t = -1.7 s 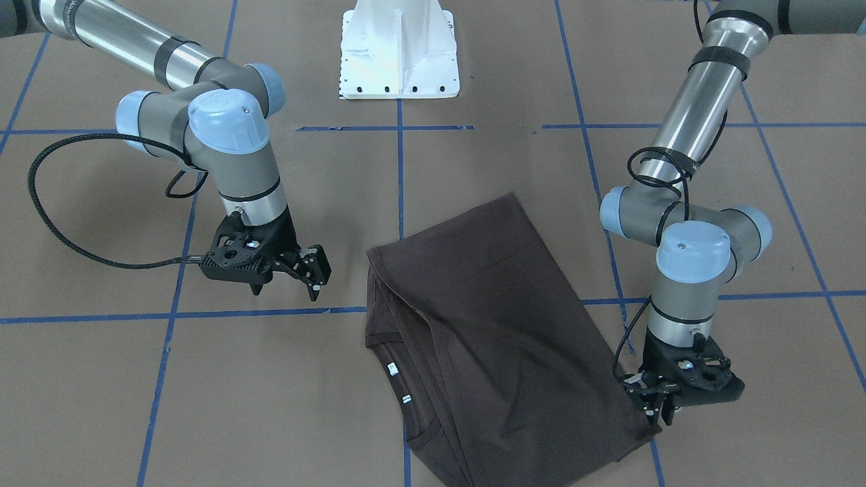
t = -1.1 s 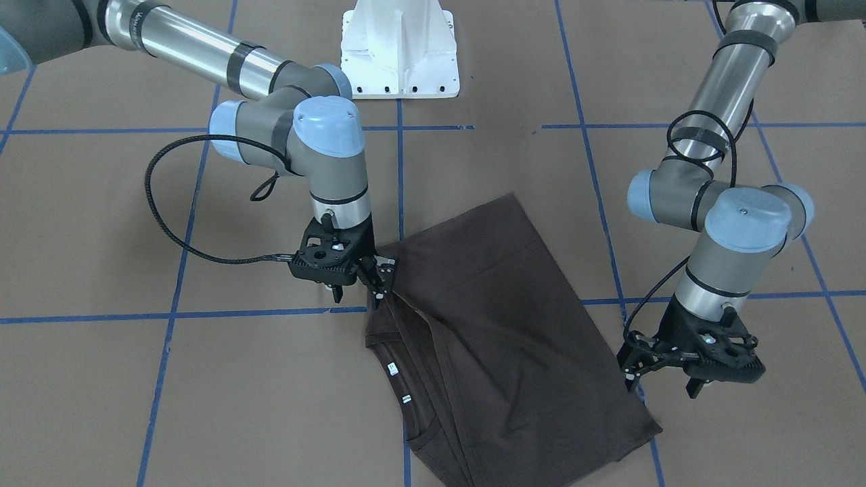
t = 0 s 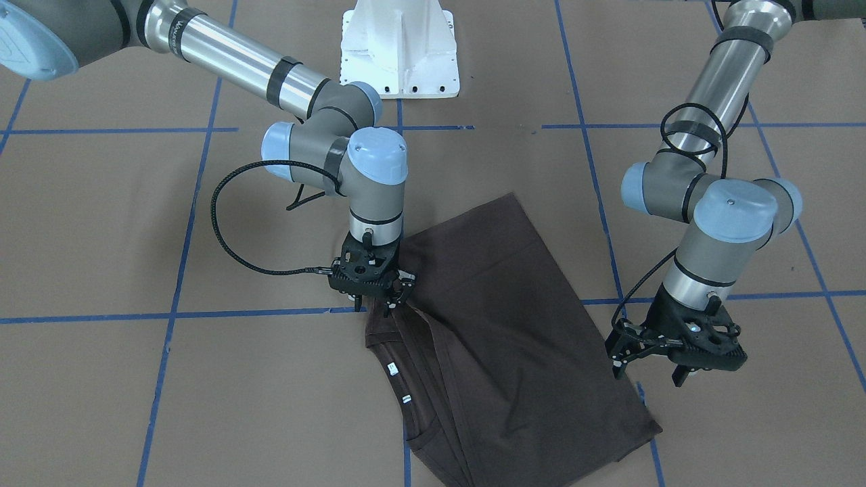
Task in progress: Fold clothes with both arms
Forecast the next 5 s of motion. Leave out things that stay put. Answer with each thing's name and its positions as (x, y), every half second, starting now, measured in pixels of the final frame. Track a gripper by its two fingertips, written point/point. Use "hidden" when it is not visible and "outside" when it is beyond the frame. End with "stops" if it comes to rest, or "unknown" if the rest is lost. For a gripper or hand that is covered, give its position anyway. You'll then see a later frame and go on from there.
dark brown T-shirt: (498, 349) (499, 349) (500, 348) (501, 348) (470, 323) (435, 294) (401, 266) stops
robot's left gripper: (672, 382)/(617, 374) (671, 382)/(616, 374) (669, 381)/(614, 374) (661, 378)/(606, 370) (643, 371)/(590, 363) (634, 367)/(582, 359) (634, 367)/(582, 359) (631, 366)/(579, 358) (626, 363)/(575, 355) stops
robot's right gripper: (386, 313)/(360, 308) (384, 313)/(362, 308) (376, 311)/(375, 311) (384, 302)/(383, 302) (359, 231)/(358, 231) (321, 183)/(320, 183) (319, 180)/(313, 181) (350, 172)/(313, 175) (348, 183)/(334, 185) (343, 188)/(330, 189) (337, 192)/(326, 194)

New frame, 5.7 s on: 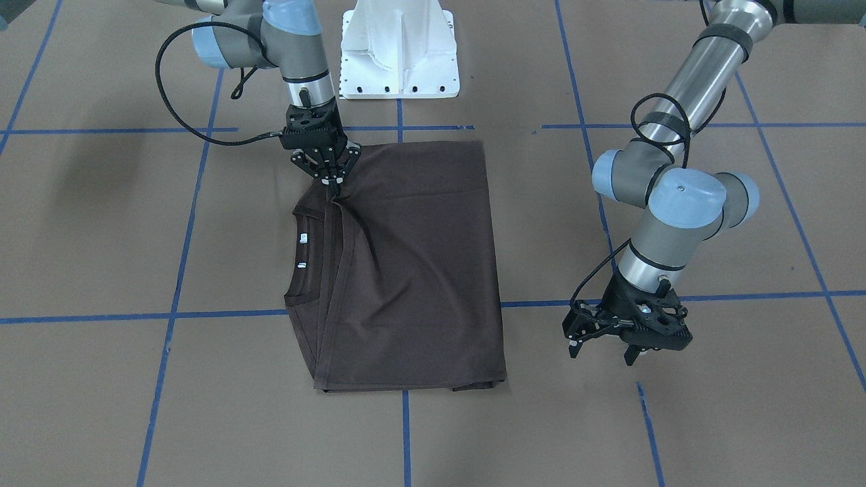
robot's left gripper: (624, 361)/(573, 354) (618, 359)/(567, 351) (607, 349)/(558, 342) (553, 283)/(509, 274) (497, 180)/(463, 174) (469, 154)/(457, 155) (467, 149)/(455, 151) (458, 139)/(446, 140) (452, 139)/(446, 139) stops
robot's right gripper: (337, 194)/(337, 194) (313, 198)/(313, 198) (327, 188)/(305, 190) (332, 154)/(290, 165) (315, 157)/(276, 167) (313, 160)/(273, 169) (313, 160)/(273, 169) (312, 160)/(272, 169) (312, 160)/(272, 169) (316, 162)/(279, 166) (332, 153)/(300, 146)

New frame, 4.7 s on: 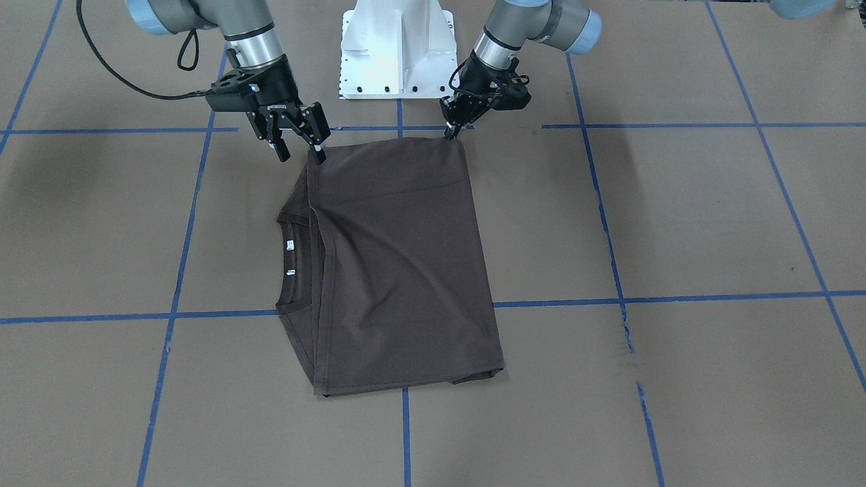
dark brown T-shirt: (392, 265) (392, 265) (392, 265) (392, 265) (392, 265) (392, 265) (393, 247) (395, 216) (397, 200) (399, 187) (400, 199)
robot's left gripper: (449, 139)/(448, 139) (447, 138)/(446, 138) (446, 137)/(445, 137) (445, 136)/(445, 137) (445, 136)/(444, 136) (444, 136)/(444, 136) (443, 132)/(443, 132) (443, 79)/(442, 79) (457, 43)/(456, 43) (457, 84)/(457, 84) (470, 130)/(470, 130)
robot's right gripper: (322, 162)/(287, 160) (335, 151)/(303, 143) (336, 157)/(306, 148) (337, 160)/(308, 151) (334, 160)/(314, 154) (330, 158)/(328, 158) (335, 156)/(334, 155) (332, 108)/(331, 108) (323, 68)/(321, 67) (333, 104)/(332, 103) (342, 166)/(340, 166)

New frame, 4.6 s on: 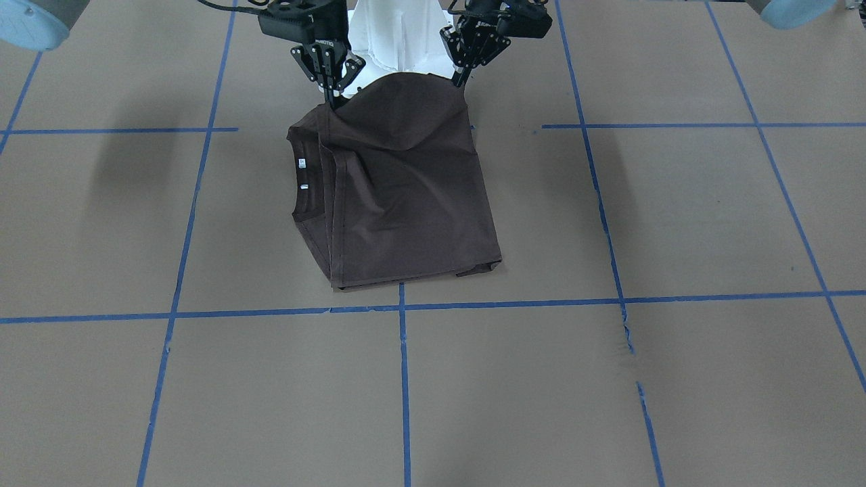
dark brown T-shirt: (399, 185) (401, 201) (402, 216) (403, 230) (402, 239) (402, 246) stops
robot's left gripper: (458, 88)/(457, 88) (471, 135)/(471, 135) (485, 191)/(485, 191) (491, 238)/(490, 239) (498, 261)/(497, 261) (501, 275)/(492, 276) (517, 264)/(477, 265) (519, 260)/(474, 260) (519, 260)/(473, 260) (519, 259)/(474, 260) (501, 250)/(456, 250)
robot's right gripper: (335, 109)/(333, 109) (343, 173)/(341, 173) (354, 223)/(353, 223) (357, 240)/(355, 239) (352, 243)/(350, 242) (339, 252)/(336, 251) (366, 252)/(324, 245) (384, 235)/(337, 231) (361, 259)/(314, 255) (317, 302)/(265, 295) (314, 308)/(260, 303)

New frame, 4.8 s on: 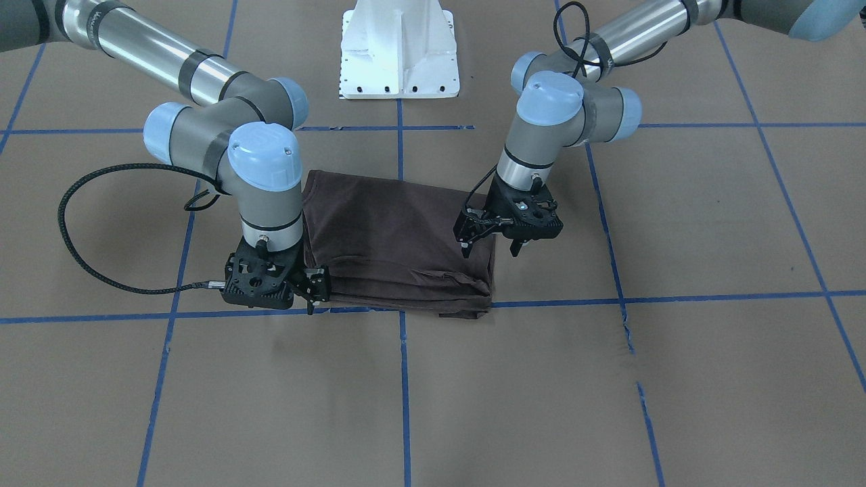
dark brown T-shirt: (402, 246) (402, 246) (402, 246) (402, 246) (405, 248) (414, 253) (424, 258) (432, 262) stops
robot's left gripper: (510, 254)/(466, 255) (487, 250)/(443, 251) (498, 278)/(453, 282) (517, 311)/(470, 319) (503, 308)/(459, 314) (482, 303)/(462, 306) (500, 314)/(498, 315) (527, 310)/(520, 311) (596, 283)/(553, 279) (737, 240)/(681, 227) outside/(822, 178)
robot's right gripper: (310, 310)/(256, 304) (316, 306)/(262, 301) (316, 305)/(262, 301) (316, 304)/(262, 300) (316, 304)/(262, 299) (315, 303)/(261, 299) (315, 303)/(261, 299) (317, 300)/(264, 297) (271, 283)/(214, 285) (72, 251)/(5, 263) outside

